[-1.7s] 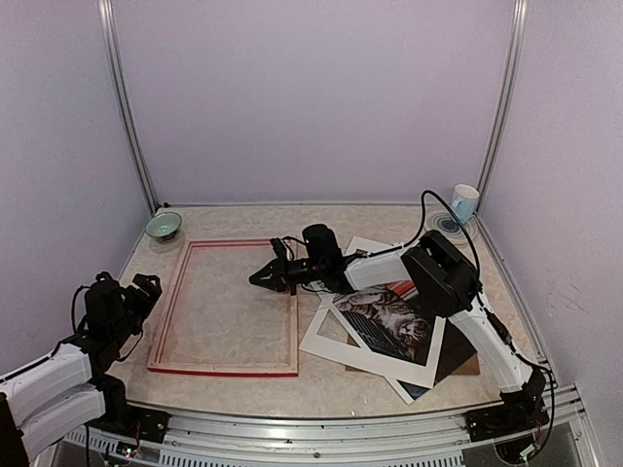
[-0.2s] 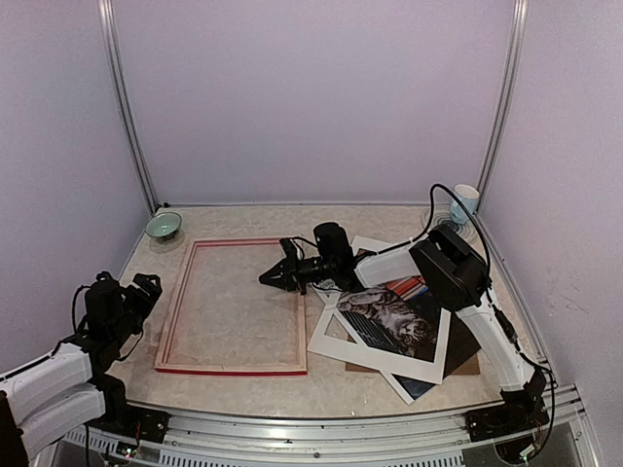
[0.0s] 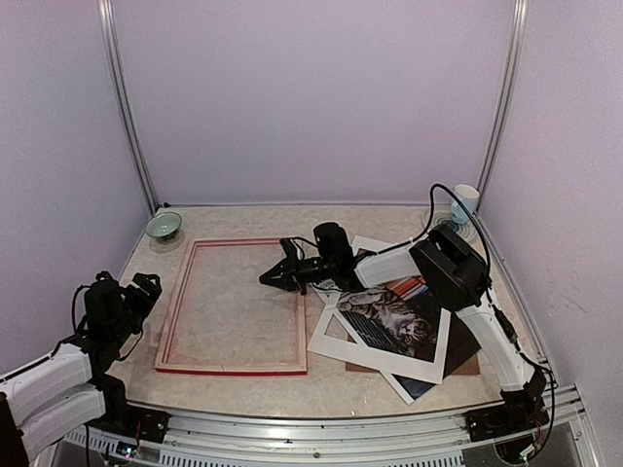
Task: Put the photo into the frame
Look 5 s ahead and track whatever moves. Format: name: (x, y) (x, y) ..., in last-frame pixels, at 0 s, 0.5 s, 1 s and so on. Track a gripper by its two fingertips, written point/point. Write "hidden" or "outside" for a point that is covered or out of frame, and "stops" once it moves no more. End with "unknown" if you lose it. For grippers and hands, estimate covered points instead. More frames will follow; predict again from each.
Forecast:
robot's left gripper: (141, 305)/(156, 276) (141, 306)/(156, 277) (142, 307)/(156, 279) (142, 308)/(156, 279) (142, 308)/(156, 279) (144, 310)/(158, 282) (146, 311)/(161, 283) (153, 313)/(168, 286) (157, 314)/(172, 287) stops

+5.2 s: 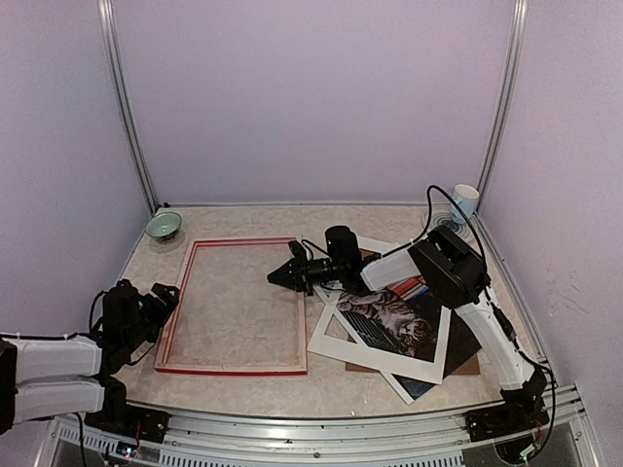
robot's left gripper: (160, 315)/(176, 288) (161, 315)/(177, 289) (162, 315)/(178, 289) (163, 315)/(179, 289) (163, 314)/(180, 288) (164, 314)/(181, 288) (165, 313)/(182, 287) (165, 315)/(180, 289) (167, 308)/(180, 282) (148, 307)/(160, 279) (155, 318)/(169, 290)
robot's right gripper: (271, 278)/(271, 279) (270, 277)/(271, 278) (269, 278)/(269, 279) (269, 276)/(269, 277) (268, 277)/(269, 278) (268, 275)/(269, 276) (269, 272)/(269, 273) (270, 273)/(270, 274) (269, 274)/(269, 275) (268, 268)/(268, 269) (266, 263)/(266, 263)

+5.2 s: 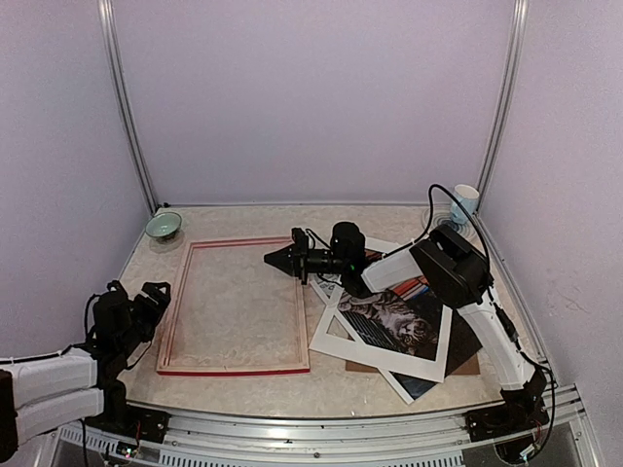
robot's right gripper: (266, 260)/(266, 260) (265, 263)/(265, 263) (263, 263)/(263, 263) (265, 268)/(265, 268) (265, 274)/(265, 274) stops

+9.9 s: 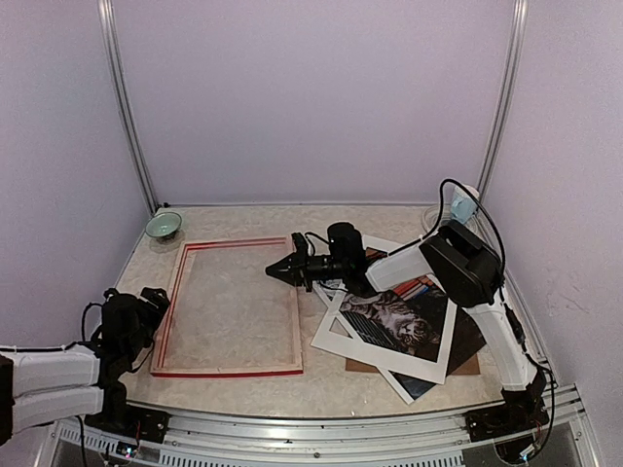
red wooden picture frame: (232, 306) (240, 300) (250, 298) (250, 298) (250, 298) (256, 297) (259, 297) stops
clear acrylic sheet: (235, 299) (243, 265) (246, 244) (234, 249) (236, 279) (245, 289) (250, 290) (254, 292) stops
white mat board: (395, 306) (395, 306) (406, 302) (406, 302) (406, 302) (410, 302) stops
robot's left gripper: (149, 320)/(162, 291) (168, 305)/(183, 277) (177, 304)/(193, 277) (137, 287)/(149, 256) (135, 297)/(148, 266) (140, 300)/(154, 269) stops
robot's right gripper: (269, 271)/(269, 271) (288, 239)/(288, 239) (288, 218)/(288, 218) (273, 223)/(273, 223) (263, 258)/(263, 258) (273, 267)/(273, 267) (278, 256)/(278, 256) (284, 266)/(284, 266) (286, 271)/(286, 271) stops

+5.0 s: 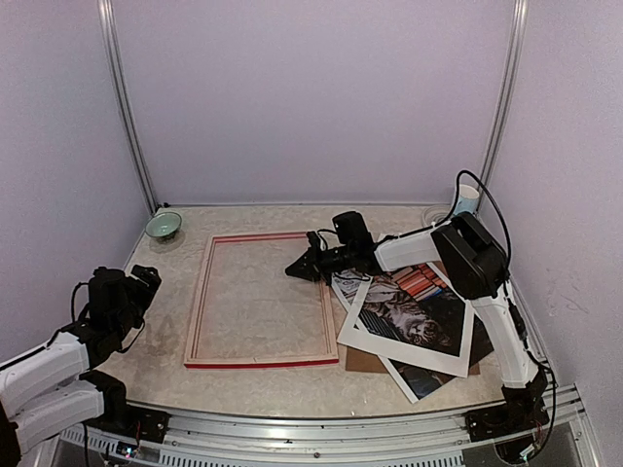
robot's left gripper: (140, 300)/(154, 269) (140, 300)/(154, 269) (140, 300)/(154, 269) (140, 300)/(154, 269) (141, 299)/(155, 268) (141, 299)/(155, 268) (141, 300)/(155, 269) (142, 300)/(155, 269) (153, 305)/(167, 275) (160, 306)/(175, 277) (160, 305)/(175, 276)

